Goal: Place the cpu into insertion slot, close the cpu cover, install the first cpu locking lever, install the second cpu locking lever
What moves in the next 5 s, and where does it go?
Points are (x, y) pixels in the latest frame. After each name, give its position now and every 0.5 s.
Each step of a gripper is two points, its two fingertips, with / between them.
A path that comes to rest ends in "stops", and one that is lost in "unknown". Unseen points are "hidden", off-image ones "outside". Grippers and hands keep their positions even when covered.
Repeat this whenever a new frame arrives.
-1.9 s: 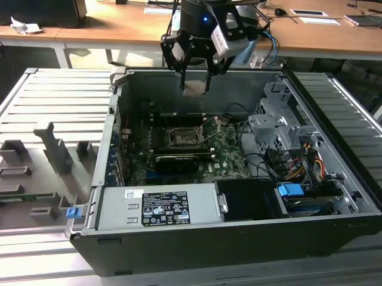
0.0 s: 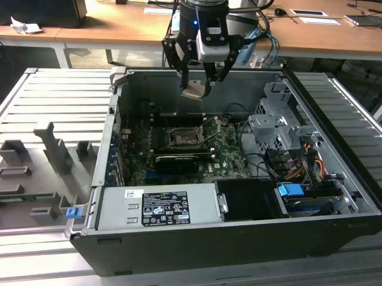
gripper: (206, 95)/(186, 90) (203, 96)/(184, 90) (204, 97)/(185, 91) (204, 98)/(186, 91) (204, 98)/(186, 91) (204, 99)/(187, 91) (204, 99)/(187, 91) (204, 100)/(188, 91) stops

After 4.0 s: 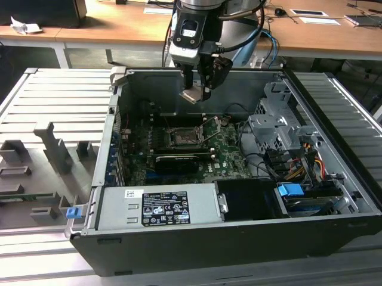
square silver CPU chip: (195, 94) (195, 95) (195, 96) (194, 97) (194, 97) (194, 98) (194, 99) (194, 99) (194, 100) stops
gripper: (204, 101)/(189, 91) (204, 102)/(190, 91) (204, 103)/(190, 93) (204, 104)/(190, 94) (203, 105)/(191, 94) (203, 106)/(191, 95) (203, 107)/(191, 95) (203, 108)/(192, 96) (203, 108)/(193, 97) (202, 109)/(193, 97) (202, 111)/(194, 99)

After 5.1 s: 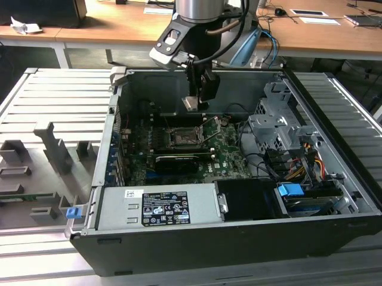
square silver CPU chip: (194, 103) (194, 104) (194, 104) (194, 105) (194, 106) (194, 107) (194, 108) (193, 109) stops
gripper: (202, 112)/(195, 99) (201, 113)/(195, 100) (201, 113)/(195, 101) (201, 114)/(195, 101) (201, 115)/(195, 102) (200, 116)/(195, 103) (200, 117)/(195, 105) (200, 118)/(195, 106) stops

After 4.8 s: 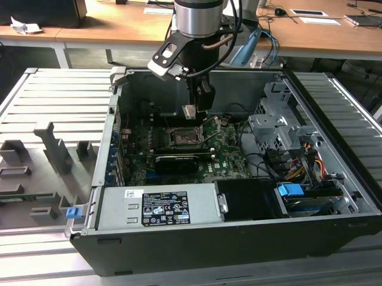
square silver CPU chip: (193, 111) (193, 112) (193, 113) (193, 114) (193, 115) (193, 115) (193, 116) (193, 116) (193, 117) (192, 119) (192, 121)
gripper: (200, 120)/(194, 108) (200, 121)/(194, 108) (200, 122)/(194, 109) (199, 122)/(194, 110) (199, 123)/(194, 110) (199, 123)/(194, 111) (199, 124)/(194, 111) (199, 124)/(194, 112) (199, 125)/(194, 112) (199, 126)/(194, 113) (198, 128)/(194, 116)

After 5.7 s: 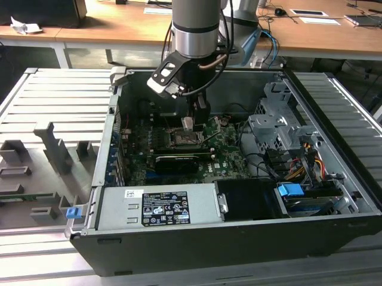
square silver CPU chip: (191, 124) (191, 126) (190, 127) (190, 128) (188, 127) (186, 128) (184, 130) (184, 133) stops
gripper: (197, 132)/(193, 119) (196, 135)/(192, 122) (196, 136)/(192, 123) (195, 136)/(192, 123) (192, 135)/(190, 123) (190, 136)/(187, 124) (188, 137)/(186, 125) (187, 140)/(185, 128) (187, 142)/(185, 130) stops

